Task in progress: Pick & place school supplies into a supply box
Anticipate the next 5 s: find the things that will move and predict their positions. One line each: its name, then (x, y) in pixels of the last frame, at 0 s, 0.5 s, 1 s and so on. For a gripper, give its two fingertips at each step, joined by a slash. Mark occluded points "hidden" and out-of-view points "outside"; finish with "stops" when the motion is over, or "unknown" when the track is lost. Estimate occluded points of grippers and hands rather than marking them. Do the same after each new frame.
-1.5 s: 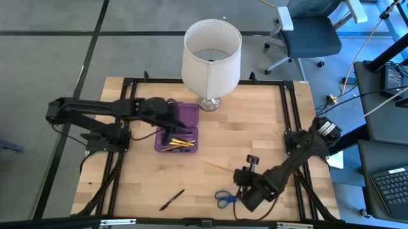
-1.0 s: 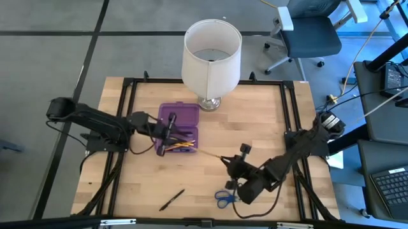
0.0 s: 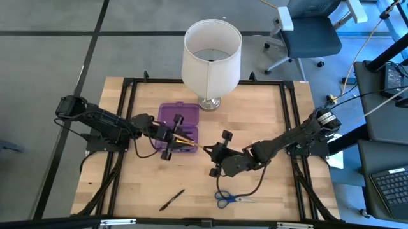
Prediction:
wooden pencil: (190, 142) (186, 139) (182, 135) (180, 139) (179, 142) stops
robot's left gripper: (194, 141)/(193, 145) (194, 141)/(194, 141) (188, 136)/(188, 136) (180, 140)/(180, 140) (178, 142)/(179, 143) (176, 139)/(177, 143) (181, 149)/(181, 153) (183, 163)/(183, 172) (176, 193)/(176, 202) (167, 196)/(168, 206) (168, 196)/(169, 205)
robot's right gripper: (204, 149)/(205, 147) (209, 156)/(211, 150) (222, 164)/(224, 155) (222, 164)/(224, 155) (224, 164)/(226, 155) (228, 165)/(230, 156) (229, 166)/(230, 157) (225, 182)/(225, 173) (223, 181)/(223, 172) (220, 181)/(220, 172) (220, 180)/(220, 171)

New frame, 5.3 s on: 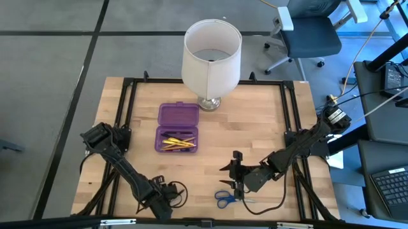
black pen: (172, 200) (172, 199) (172, 199) (172, 187) (172, 171) (173, 155) (175, 146) (177, 136) stops
robot's left gripper: (168, 195)/(169, 205) (165, 193)/(166, 201) (166, 195)/(166, 196) (166, 185)/(166, 186) (175, 147)/(175, 148) (175, 145)/(175, 146) (177, 140)/(178, 141) (178, 138)/(178, 139) (174, 137)/(174, 138) (176, 132)/(177, 135) (192, 153)/(192, 156)
robot's right gripper: (220, 180)/(220, 171) (220, 180)/(220, 171) (220, 180)/(220, 171) (220, 180)/(220, 171) (220, 180)/(221, 171) (220, 181)/(221, 172) (221, 183)/(221, 174) (221, 183)/(221, 174) (221, 184)/(222, 175) (220, 185)/(221, 176) (221, 201)/(220, 193)

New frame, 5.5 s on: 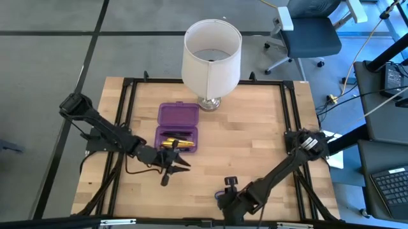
blue scissors: (232, 199) (232, 199) (232, 199) (232, 199) (232, 197) (231, 191) (231, 189) hidden hidden hidden hidden
robot's right gripper: (225, 204)/(225, 197) (225, 209)/(224, 202) (224, 209)/(223, 202) (224, 205)/(223, 199) (223, 202)/(223, 196) (222, 198)/(222, 192) (223, 194)/(221, 188) (224, 195)/(223, 189) (224, 195)/(224, 192) (221, 194)/(220, 191) (224, 180)/(224, 176)

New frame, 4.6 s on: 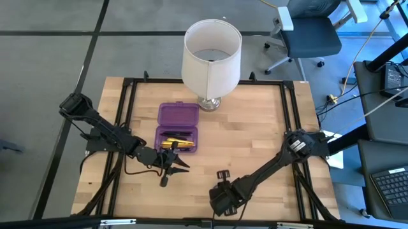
blue scissors: hidden hidden (224, 182) (213, 186) (202, 190) (195, 190) (192, 190) (191, 190) (191, 190) (190, 151) (186, 135)
robot's left gripper: (190, 168)/(189, 171) (190, 168)/(189, 171) (190, 171)/(188, 176) (188, 177)/(182, 187) (190, 179)/(183, 189) (195, 183)/(190, 191) (193, 186)/(188, 192) (191, 189)/(190, 190) (190, 190)/(189, 191) (192, 153)/(192, 154) (181, 132)/(181, 133)
robot's right gripper: (221, 194)/(221, 190) (225, 174)/(225, 170) (215, 181)/(215, 177) (209, 197)/(207, 193) (200, 194)/(198, 190) (193, 194)/(190, 190) (191, 190)/(188, 186) (190, 190)/(187, 186) (195, 189)/(190, 181) (211, 173)/(212, 163) (213, 183)/(213, 173)

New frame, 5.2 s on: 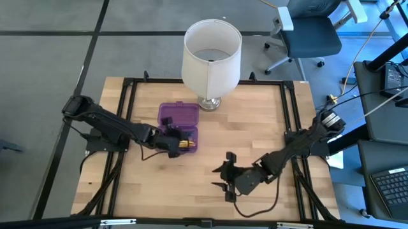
wooden pencil: (178, 144) hidden hidden hidden hidden hidden (176, 154) (174, 168) (171, 181) stops
black pen: hidden hidden hidden hidden hidden hidden (174, 142) (171, 155) (169, 168) stops
blue scissors: (183, 135) (179, 140) (179, 140) (178, 140) (178, 141) (178, 142) (177, 149) (176, 162) (174, 176) stops
purple supply box: (177, 128) (177, 128) (177, 128) (177, 128) (176, 130) (176, 131) (174, 137) (172, 150) (170, 162) stops
robot's left gripper: (182, 134)/(182, 135) (181, 136)/(181, 137) (180, 139)/(180, 141) (180, 138)/(180, 143) (177, 142)/(178, 147) (175, 146)/(176, 150) (174, 159)/(174, 163) (169, 184)/(168, 187) (155, 172)/(155, 174) (159, 183)/(159, 183) (148, 177)/(149, 178)
robot's right gripper: (212, 183)/(213, 173) (213, 183)/(213, 173) (213, 182)/(214, 172) (214, 183)/(215, 173) (211, 177)/(213, 168) (211, 178)/(212, 168) (211, 179)/(212, 169) (207, 176)/(209, 167) stops

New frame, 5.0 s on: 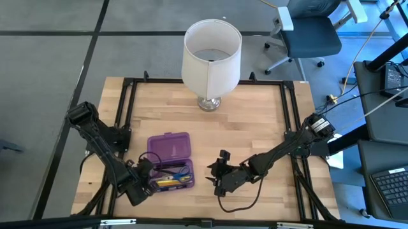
purple supply box: (170, 162) (170, 162) (171, 162) (173, 163) (179, 165) (179, 165) (179, 165) (179, 165) (179, 165) stops
robot's right gripper: (206, 177)/(208, 168) (208, 176)/(209, 167) (208, 176)/(210, 167) (207, 176)/(209, 167) (211, 165)/(214, 157) (208, 166)/(210, 158) (207, 166)/(210, 157) (205, 167)/(207, 159) (199, 164)/(202, 156) (198, 162)/(200, 153) (197, 159)/(198, 151)

